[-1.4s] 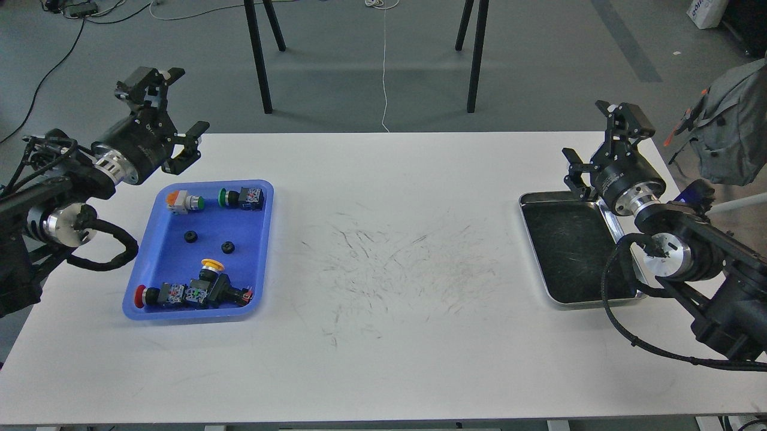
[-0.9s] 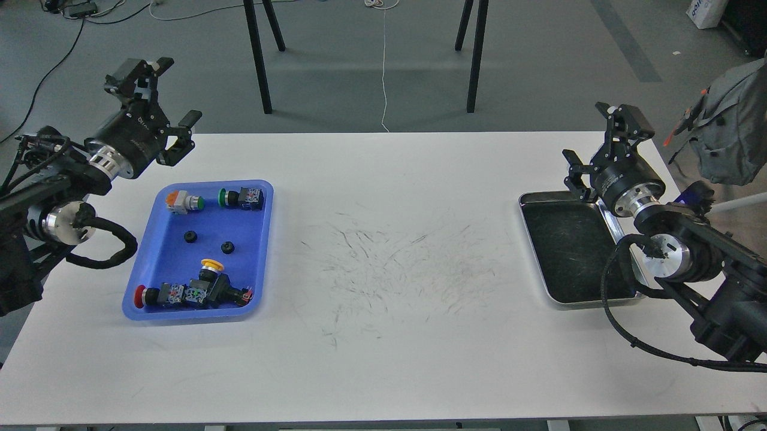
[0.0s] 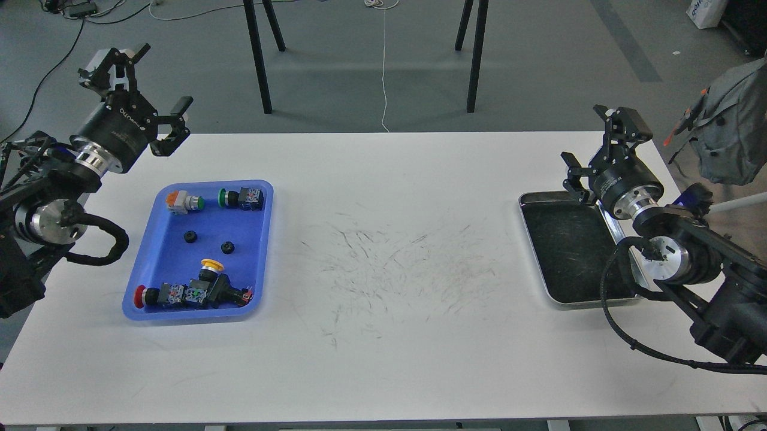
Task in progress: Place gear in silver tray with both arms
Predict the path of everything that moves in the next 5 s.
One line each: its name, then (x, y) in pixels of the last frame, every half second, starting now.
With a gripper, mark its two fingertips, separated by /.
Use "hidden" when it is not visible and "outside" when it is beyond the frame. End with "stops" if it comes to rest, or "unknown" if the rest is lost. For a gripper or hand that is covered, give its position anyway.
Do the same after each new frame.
robot's left gripper: (143, 49)/(183, 97) (151, 68)/(185, 115) (151, 65)/(186, 113) (180, 91)/(205, 138) (161, 75)/(188, 124) (178, 118)/(194, 165) (164, 145)/(171, 192) (146, 102)/(156, 150) (194, 156)/(177, 184) (177, 159)/(154, 183) (196, 203)/(162, 208)
robot's right gripper: (596, 107)/(565, 150) (597, 108)/(566, 150) (597, 110)/(566, 152) (597, 111)/(566, 154) (599, 111)/(567, 153) (599, 114)/(568, 156) (593, 117)/(563, 159) stops

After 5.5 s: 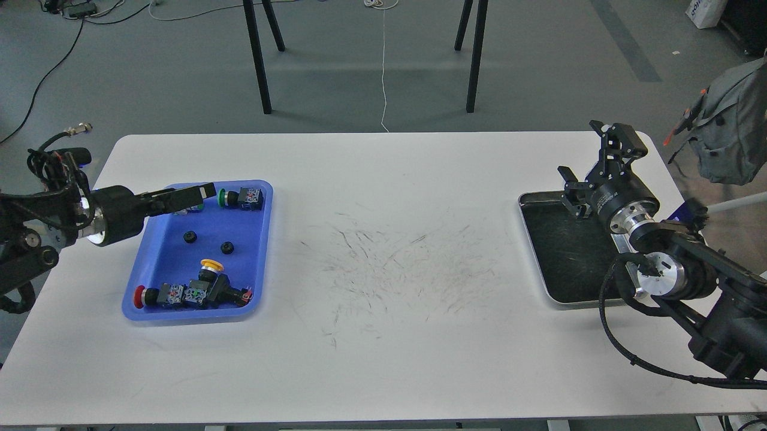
robot's left gripper: (211, 189)/(177, 194) (199, 222)/(162, 217) (205, 235)/(170, 224) (210, 233)/(176, 222) (205, 239)/(174, 229) (207, 236)/(185, 228) (202, 237)/(186, 232) (195, 232)/(185, 229) (204, 237)/(185, 232) (209, 238)/(187, 232) (219, 240)/(198, 234)

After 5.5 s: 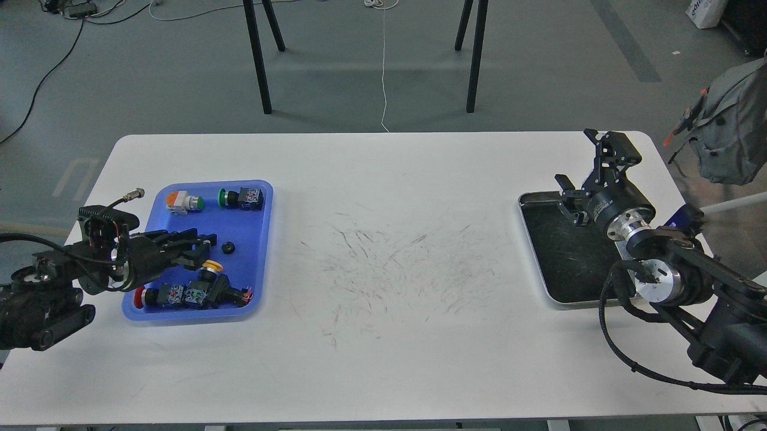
small black gear: (207, 239) (209, 239) (206, 234) (237, 168) (341, 179) (420, 227) (429, 253) (431, 260) (429, 265) (425, 271) (424, 272)
robot's left gripper: (213, 240)/(197, 234) (212, 239)/(202, 235) (210, 232)/(202, 230) (235, 170)/(230, 168) (344, 170)/(341, 167) (447, 235)/(444, 230) (432, 254)/(429, 250) (436, 258)/(431, 252) (437, 268)/(425, 254) (458, 213)/(438, 200) (390, 76)/(365, 83)
robot's right gripper: (586, 131)/(559, 173) (587, 132)/(559, 173) (587, 132)/(560, 174) (585, 130)/(558, 171) (589, 120)/(562, 162) (592, 112)/(565, 155) (596, 111)/(569, 154) (600, 112)/(573, 155) (600, 112)/(573, 155) (601, 112)/(575, 155) (604, 114)/(580, 159)

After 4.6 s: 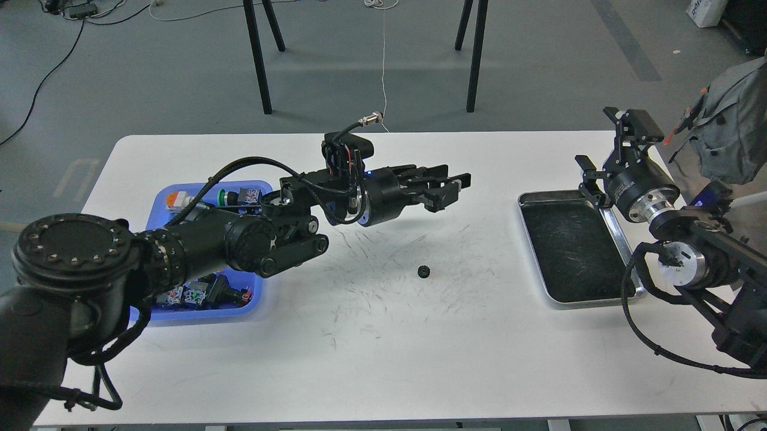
robot's left gripper: (466, 185)/(444, 175) (358, 58)/(333, 72) (238, 35)/(226, 72) (197, 60)/(197, 103) (166, 65)/(182, 112) (133, 66)/(150, 113) (124, 65)/(142, 112) (119, 62)/(138, 110) (114, 63)/(133, 110) stops
robot's right gripper: (605, 110)/(578, 154) (596, 118)/(576, 163) (542, 147)/(550, 188) (506, 153)/(530, 179) (469, 188)/(504, 192) (425, 242)/(458, 222) (411, 274)/(435, 241) (412, 285)/(431, 251) (410, 286)/(424, 259) (415, 291)/(429, 264) (419, 286)/(427, 270)

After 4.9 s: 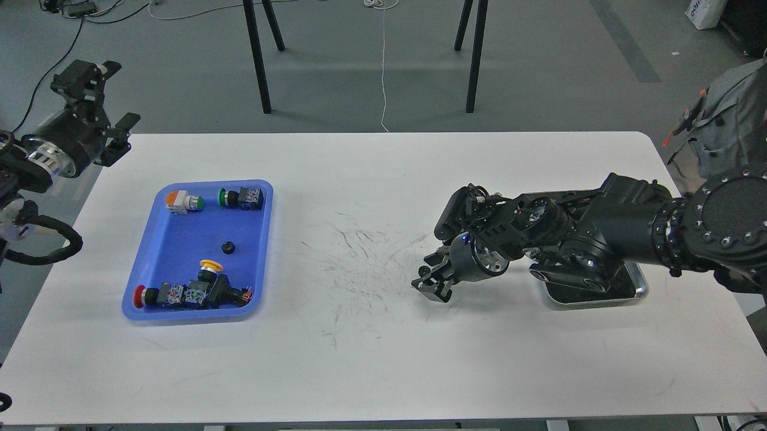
small black gear: (424, 272) (422, 273) (467, 257) (530, 236) (583, 229) (575, 224) (566, 222) stops
robot's left gripper: (111, 67)/(130, 114) (112, 68)/(130, 115) (113, 73)/(130, 119) (116, 83)/(133, 129) (130, 88)/(146, 133) (134, 89)/(149, 134) (134, 95)/(149, 139) (112, 72)/(135, 118) (152, 77)/(173, 122) (193, 81)/(202, 126) (202, 73)/(214, 118)
robot's right gripper: (418, 287)/(428, 268) (423, 278)/(425, 275) (445, 247)/(445, 247) (523, 206)/(524, 205) (578, 225)/(579, 225) (572, 221)/(575, 220) (555, 219)/(576, 207) (516, 166)/(540, 160) (508, 80)/(529, 97) (530, 49)/(535, 83) (523, 60)/(527, 94)

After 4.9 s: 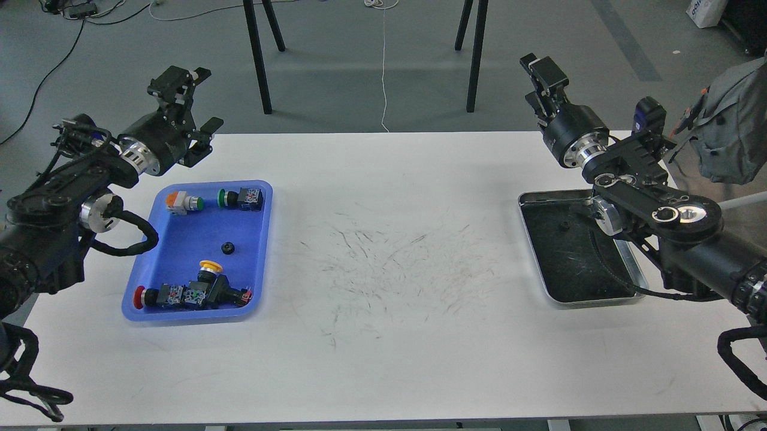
robot's left gripper: (203, 74)/(215, 119) (227, 94)/(233, 137) (278, 118)/(276, 160) (285, 131)/(275, 166) (274, 120)/(266, 156) (268, 159)/(249, 182) (287, 203)/(260, 197) (288, 190)/(262, 190) (270, 208)/(241, 194) (258, 203)/(224, 191) (244, 249)/(214, 231)
robot's right gripper: (523, 57)/(528, 91) (519, 74)/(523, 106) (517, 82)/(521, 114) (515, 89)/(519, 121) (504, 92)/(509, 124) (504, 91)/(510, 122) (503, 93)/(508, 125) (500, 99)/(505, 130) (498, 103)/(503, 134) stops

